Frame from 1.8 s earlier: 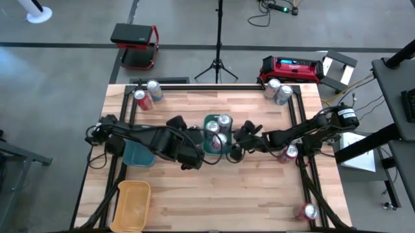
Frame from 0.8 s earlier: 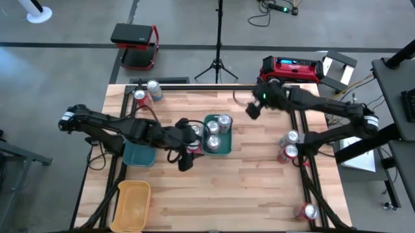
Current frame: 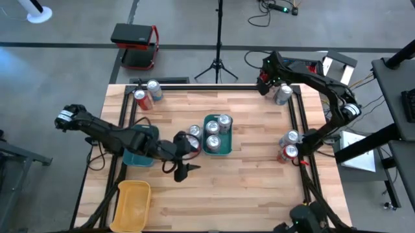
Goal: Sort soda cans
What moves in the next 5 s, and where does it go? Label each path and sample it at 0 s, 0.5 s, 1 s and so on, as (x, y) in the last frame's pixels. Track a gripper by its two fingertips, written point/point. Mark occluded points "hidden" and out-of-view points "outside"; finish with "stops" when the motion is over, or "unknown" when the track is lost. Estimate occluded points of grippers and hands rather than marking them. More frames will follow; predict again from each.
silver soda can: (272, 89) (272, 89) (271, 89) (264, 93) (257, 96) (237, 135) (226, 137) hidden hidden hidden (224, 137)
right gripper: (264, 85)/(274, 95) (265, 86)/(274, 95) (265, 86)/(274, 95) (259, 89)/(267, 98) (254, 91)/(261, 102) (236, 128)/(237, 142) (226, 131)/(226, 144) stops

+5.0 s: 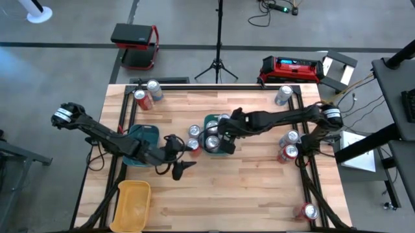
left gripper: (193, 149)/(197, 162) (191, 139)/(195, 153) (189, 139)/(193, 153) (189, 139)/(194, 153) (189, 139)/(195, 153) (189, 139)/(195, 153) (190, 143)/(194, 157) (190, 149)/(193, 164) stops
right gripper: (224, 130)/(224, 147) (230, 138)/(227, 154) (217, 152)/(215, 164) (214, 153)/(213, 160) (212, 151)/(212, 157) (212, 150)/(211, 156) (216, 149)/(216, 155) (225, 155)/(227, 162) (226, 155)/(229, 162) (223, 149)/(225, 156) (229, 149)/(230, 153)

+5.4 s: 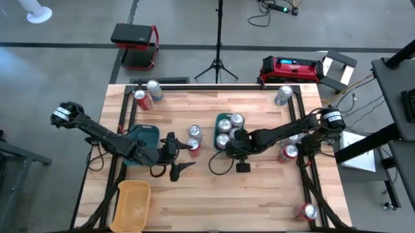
green plastic bin: (229, 133) (246, 137) (250, 136) (251, 138) (252, 139) stops
silver soda can: (237, 123) (254, 125) (256, 124) (257, 126) (258, 128) stops
silver soda can: (224, 128) (242, 131) (245, 131) (246, 133) (247, 135) stops
silver soda can: (223, 142) (241, 146) (245, 146) hidden hidden hidden hidden (248, 151) stops
silver soda can: (235, 137) (253, 139) (257, 138) hidden hidden hidden hidden (260, 144) stops
silver soda can: (195, 134) (195, 134) (195, 134) (195, 134) (195, 134) (195, 134) (195, 134) (195, 134) (195, 134) (195, 132) (196, 125)
red soda can: (194, 147) (194, 147) (194, 147) (194, 147) (194, 147) (194, 147) (194, 147) (194, 147) (194, 147) (194, 145) (195, 137)
left gripper: (193, 147)/(196, 162) (193, 146)/(196, 162) (193, 144)/(196, 161) (193, 143)/(197, 159) (193, 142)/(197, 157) (193, 142)/(197, 157) (189, 152)/(194, 165) (186, 162)/(191, 173) (192, 165)/(195, 165) (192, 157)/(194, 158) (193, 146)/(196, 147)
right gripper: (233, 149)/(234, 151) (250, 152)/(252, 155) (254, 151)/(255, 154) (251, 152)/(252, 156) (248, 152)/(249, 157) (242, 153)/(244, 159) (228, 155)/(229, 161) (213, 157)/(215, 164) (218, 159)/(217, 166) (220, 161)/(218, 168) (222, 164)/(220, 170)

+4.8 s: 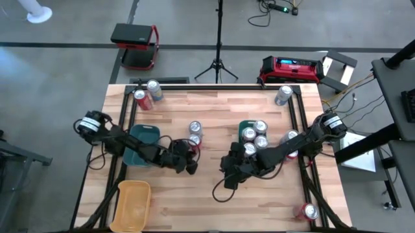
blue plastic bin: (141, 146) (141, 146) (141, 146) (141, 146) (141, 146) (141, 146) (142, 146) (178, 143) (212, 138) stops
silver soda can: (196, 130) (196, 116) (194, 104) stops
red soda can: (195, 143) (196, 129) (195, 116) stops
left gripper: (193, 152)/(195, 153) (195, 137)/(197, 138) (198, 124)/(200, 125) (197, 123)/(200, 124) (170, 139)/(174, 143) (158, 144)/(164, 148) (157, 146)/(159, 148) (191, 146)/(193, 148) (224, 144)/(226, 145) (222, 144)/(225, 146) (213, 158)/(220, 161)
right gripper: (221, 164)/(219, 170) (222, 164)/(220, 171) (222, 164)/(220, 171) (222, 164)/(220, 171) (221, 161)/(219, 168) (225, 161)/(224, 168) (235, 166)/(233, 173) (252, 164)/(248, 171) (256, 170)/(256, 182) (260, 176)/(261, 188) (257, 176)/(257, 190)

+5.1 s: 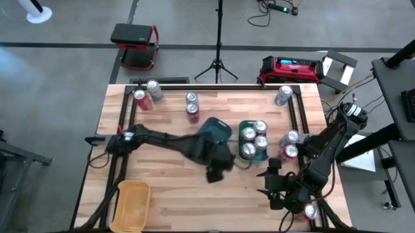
left gripper: (211, 162)/(219, 165) (202, 161)/(212, 162) (194, 154)/(204, 157) (199, 153)/(205, 155) (205, 154)/(208, 155) (209, 155)/(211, 155) (209, 158)/(211, 158) (209, 159)/(211, 159) (208, 159)/(212, 159) (213, 159)/(220, 161) (228, 156)/(234, 164)
right gripper: (256, 175)/(256, 190) (254, 175)/(254, 191) (250, 167)/(248, 181) (246, 162)/(242, 171) (245, 165)/(240, 171) (246, 167)/(241, 173) (246, 167)/(241, 174) (246, 168)/(241, 175) (246, 167)/(242, 175) (256, 161)/(252, 171) (277, 148)/(276, 162)

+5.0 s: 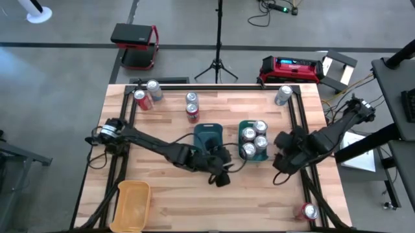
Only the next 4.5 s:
red soda can: hidden (287, 154) hidden hidden hidden hidden (275, 131) hidden hidden hidden
left gripper: (228, 156)/(234, 164) (230, 162)/(231, 172) (229, 166)/(230, 176) (228, 170)/(228, 179) (228, 170)/(228, 179) (227, 170)/(227, 179) (226, 170)/(226, 179) (214, 159)/(215, 167) (201, 148)/(204, 156) (188, 137)/(193, 144)
right gripper: (277, 148)/(276, 162) (279, 146)/(279, 161) (281, 146)/(280, 162) (282, 147)/(281, 162) (283, 148)/(282, 162) (281, 144)/(280, 157) (273, 125)/(272, 138) (250, 127)/(250, 140) (227, 128)/(227, 142) (204, 130)/(204, 143)

